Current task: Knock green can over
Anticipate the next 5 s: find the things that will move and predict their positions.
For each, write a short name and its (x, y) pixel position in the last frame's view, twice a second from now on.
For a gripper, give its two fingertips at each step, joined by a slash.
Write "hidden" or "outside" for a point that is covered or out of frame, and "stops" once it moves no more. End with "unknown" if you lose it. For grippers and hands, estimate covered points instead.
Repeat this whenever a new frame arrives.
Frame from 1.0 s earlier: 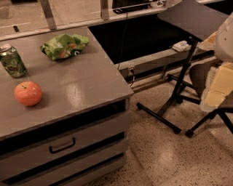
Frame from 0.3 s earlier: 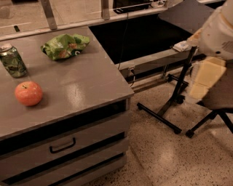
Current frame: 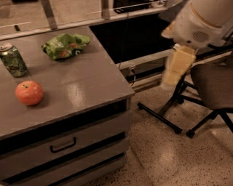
green can: (12, 61) (12, 61) (12, 61) (12, 61) (12, 61) (12, 61) (12, 61) (12, 61) (12, 61) (14, 58) (15, 54)
robot gripper: (166, 88)/(162, 34) (108, 72)/(106, 24) (58, 67)/(62, 25) (57, 64)/(65, 22) (46, 62)/(55, 21) (30, 62)/(40, 22) (15, 62)/(24, 23) (4, 68)/(16, 32) (1, 70)/(10, 45) (4, 64)/(11, 46) (7, 58)/(12, 48)

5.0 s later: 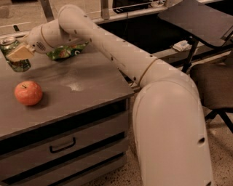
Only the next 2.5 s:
green can: (15, 54) (24, 46) (40, 51) (58, 62) (74, 76) (62, 76)
robot gripper: (7, 58)/(12, 48) (16, 50)/(21, 39) (33, 54)/(37, 43) (51, 65)/(55, 53) (68, 79)/(71, 66) (67, 84)/(73, 53)

